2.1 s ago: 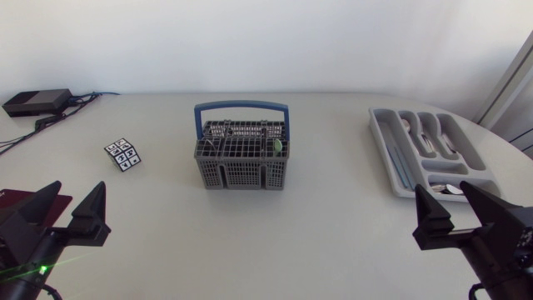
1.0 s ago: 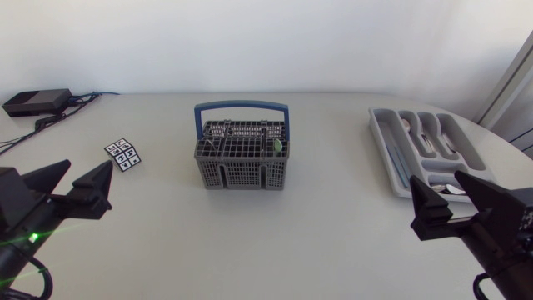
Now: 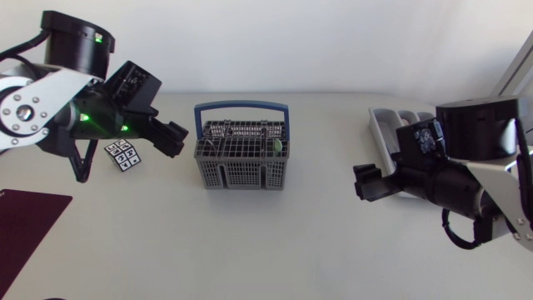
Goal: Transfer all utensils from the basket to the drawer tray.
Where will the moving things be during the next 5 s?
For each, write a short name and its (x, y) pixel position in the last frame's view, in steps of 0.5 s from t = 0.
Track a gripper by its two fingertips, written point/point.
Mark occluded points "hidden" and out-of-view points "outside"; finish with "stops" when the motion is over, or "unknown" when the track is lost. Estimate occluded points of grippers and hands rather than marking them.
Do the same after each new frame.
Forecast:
metal teaspoon: (213, 159) (213, 159) (213, 159) (213, 153) (213, 146) (212, 140) (239, 150) (266, 160) (290, 166) (306, 167) (308, 167)
robot's left gripper: (158, 112)/(189, 134) (193, 120)/(200, 158) (211, 131)/(206, 154) (214, 134)/(210, 146) (215, 132)/(211, 144) (206, 107)/(202, 122) (197, 94)/(193, 112) (233, 125)/(233, 125) (275, 142)/(275, 142) (291, 152)/(291, 152) (289, 151)/(289, 151)
robot's right gripper: (352, 171)/(392, 158) (336, 198)/(367, 172) (329, 208)/(357, 182) (327, 207)/(354, 182) (326, 206)/(353, 181) (321, 209)/(348, 183) (320, 203)/(348, 172) (319, 197)/(349, 162) (294, 193)/(320, 158) (292, 171)/(304, 156) (296, 165)/(297, 164)

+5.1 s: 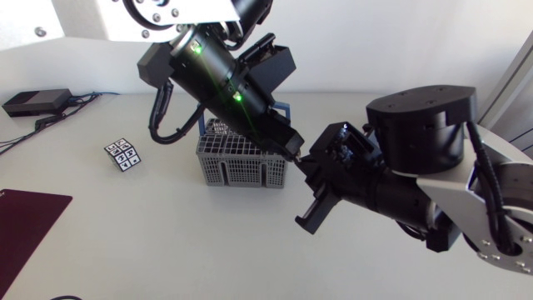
metal teaspoon: (308, 167) (318, 175) (379, 172) (420, 181) (459, 174) (459, 183) (456, 188) (456, 188) hidden hidden hidden
green plastic spoon: hidden (277, 157) (277, 157) (277, 157) (277, 157) (277, 157) (277, 157) (277, 157) (277, 159) (277, 158) (276, 139)
robot's left gripper: (289, 152)/(289, 152) (290, 120)/(290, 120) (261, 112)/(279, 126) (261, 116)/(275, 134) (272, 135)/(276, 163) (277, 130)/(275, 161) (285, 123)/(277, 153) (287, 131)/(278, 152) (282, 139)/(279, 144) (281, 139)/(281, 139) (279, 113)/(279, 114)
robot's right gripper: (296, 165)/(297, 165) (308, 177)/(309, 176) (364, 176)/(364, 176) (410, 186)/(410, 186) (450, 178)/(450, 178) (453, 184)/(454, 179) (453, 189)/(457, 173) (423, 190)/(430, 170) (406, 198)/(415, 173) (398, 205)/(407, 179) (391, 210)/(400, 182)

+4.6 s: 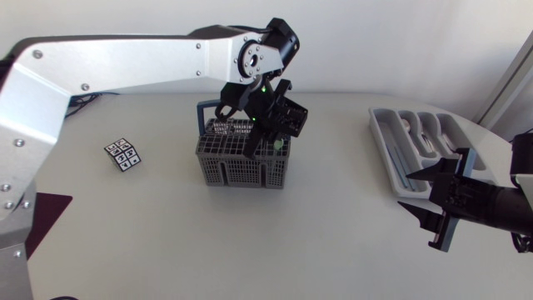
green plastic spoon: (277, 157) (276, 135) (277, 127) (295, 136) (312, 151) (316, 159) (314, 164) (313, 169) (375, 172) (433, 173) (459, 178)
robot's left gripper: (280, 136)/(280, 137) (277, 111)/(277, 111) (272, 99)/(272, 99) (284, 111)/(284, 111) (302, 141)/(302, 141) (302, 136)/(303, 137) (303, 139)/(303, 139) (291, 109)/(291, 109) (239, 66)/(239, 66) (208, 83)/(209, 83) (160, 88)/(193, 102)
robot's right gripper: (397, 205)/(405, 178) (390, 211)/(400, 182) (378, 210)/(391, 178) (342, 187)/(362, 156) (306, 166)/(327, 143) (308, 159)/(316, 150) (308, 157)/(310, 155) (303, 172)/(304, 170) (362, 176)/(363, 174) (425, 181)/(425, 179) (451, 180)/(451, 178)

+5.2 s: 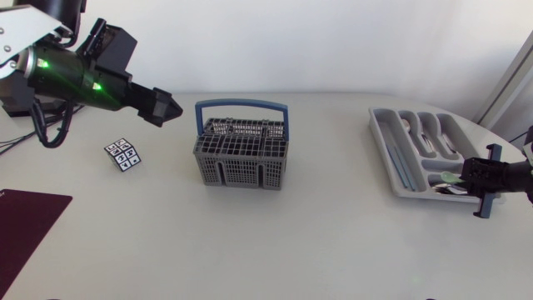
robot's left gripper: (150, 98)/(183, 112) (140, 118)/(172, 132) (133, 127)/(164, 142) (134, 141)/(164, 156) (141, 146)/(169, 162) (128, 142)/(161, 158) (108, 146)/(147, 164) (86, 159)/(131, 174) (76, 176)/(122, 185) (66, 182)/(113, 185) (66, 182)/(113, 185)
robot's right gripper: (454, 187)/(455, 185) (462, 190)/(465, 177) (458, 187)/(468, 162) (398, 175)/(419, 143) (343, 177)/(368, 149) (345, 175)/(378, 147) (372, 167)/(413, 143) (400, 172)/(448, 150) (409, 177)/(460, 157) (426, 185)/(483, 172) (422, 186)/(475, 179)

